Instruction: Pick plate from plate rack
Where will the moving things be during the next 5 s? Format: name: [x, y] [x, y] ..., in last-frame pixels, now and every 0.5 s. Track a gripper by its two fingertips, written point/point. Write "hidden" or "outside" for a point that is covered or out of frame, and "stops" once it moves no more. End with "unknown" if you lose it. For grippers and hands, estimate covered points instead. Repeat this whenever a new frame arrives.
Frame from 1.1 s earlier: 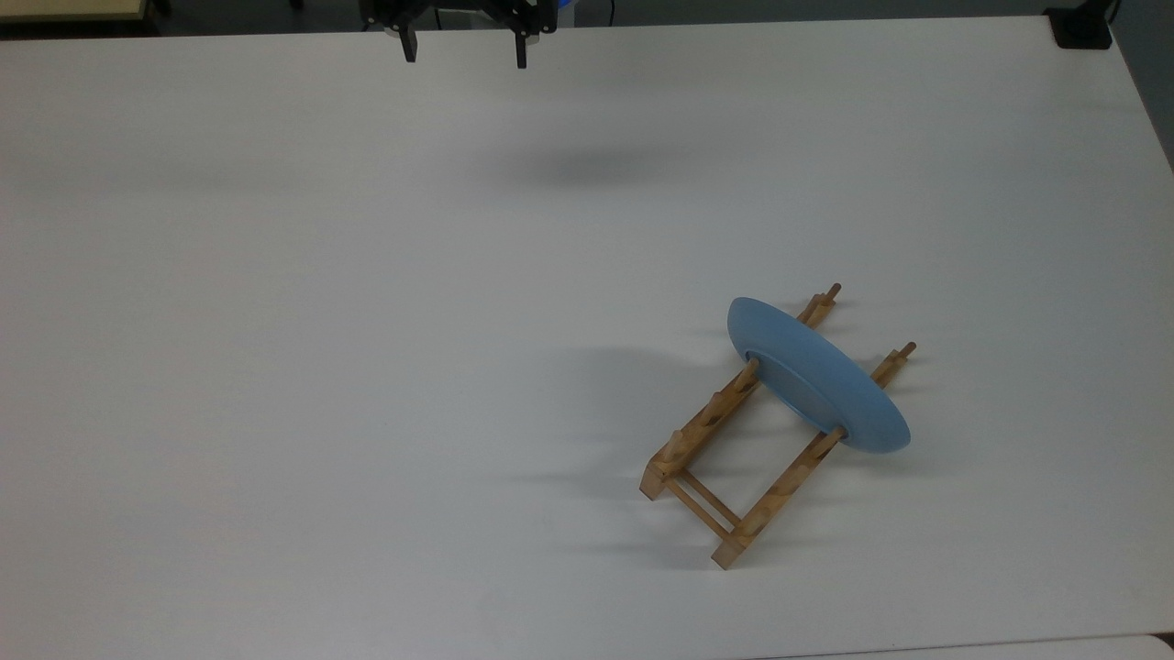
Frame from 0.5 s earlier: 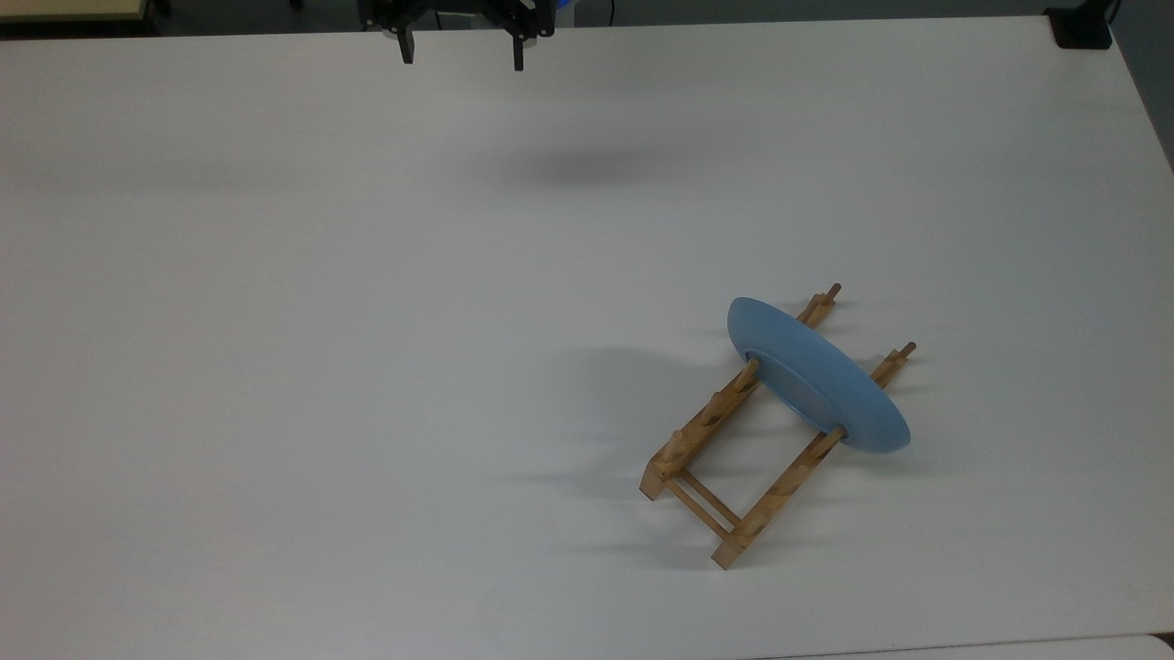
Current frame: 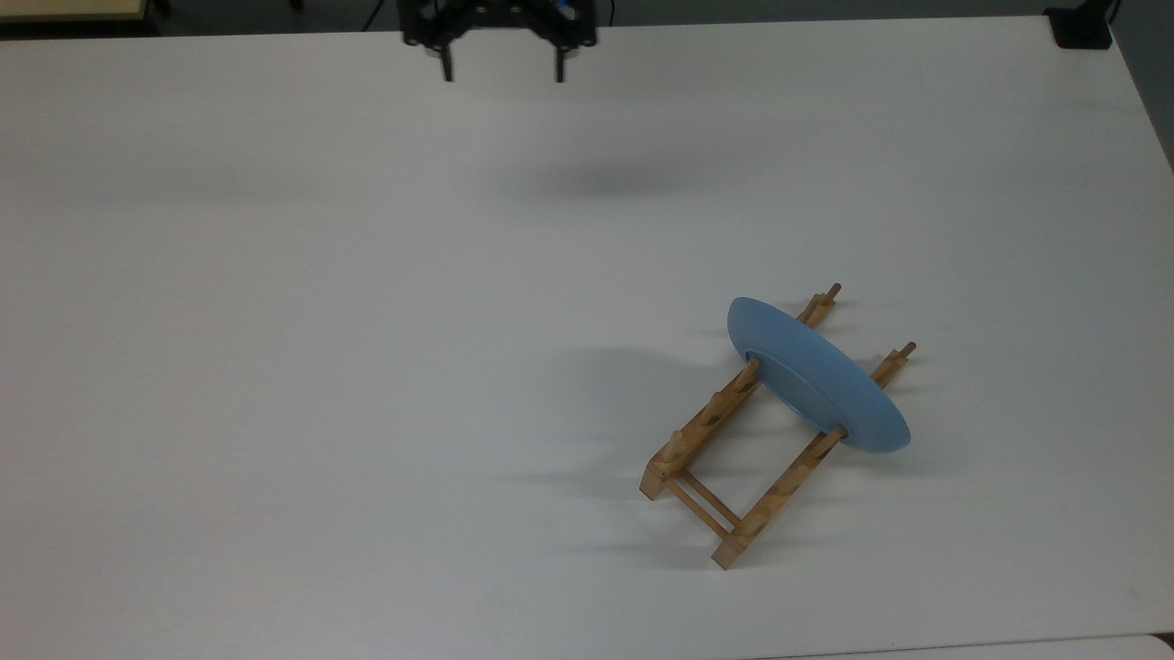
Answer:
blue plate: [818, 374] [818, 374] [818, 374] [818, 374] [818, 374] [818, 374] [820, 377] [827, 387] [827, 383] [849, 355] [834, 349]
gripper: [459, 75]/[560, 78] [564, 116]/[669, 118] [664, 206]/[761, 225] [702, 268]/[791, 291] [721, 308]/[768, 320] [734, 307]/[776, 317] [746, 310]/[768, 316] [752, 313]/[758, 315] [747, 314]/[751, 315] [755, 282]/[760, 284] [734, 278]/[738, 279]

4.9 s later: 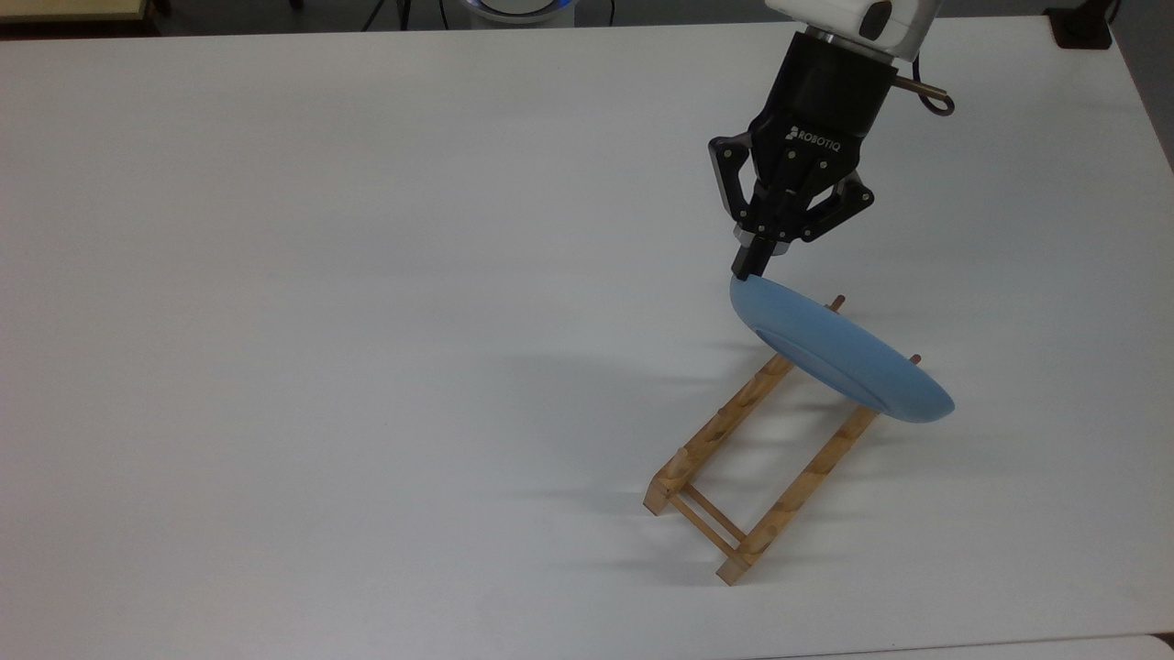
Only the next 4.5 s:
blue plate: [842, 348] [810, 350] [782, 320] [750, 250] [683, 151] [637, 113] [612, 139] [596, 164] stops
gripper: [741, 277]/[745, 278] [705, 275]/[710, 276] [678, 257]/[683, 258] [645, 215]/[650, 215] [586, 152]/[589, 151] [553, 154]/[556, 151] [541, 193]/[543, 191] [532, 220]/[534, 217] [510, 237]/[540, 213] [460, 178]/[546, 153]

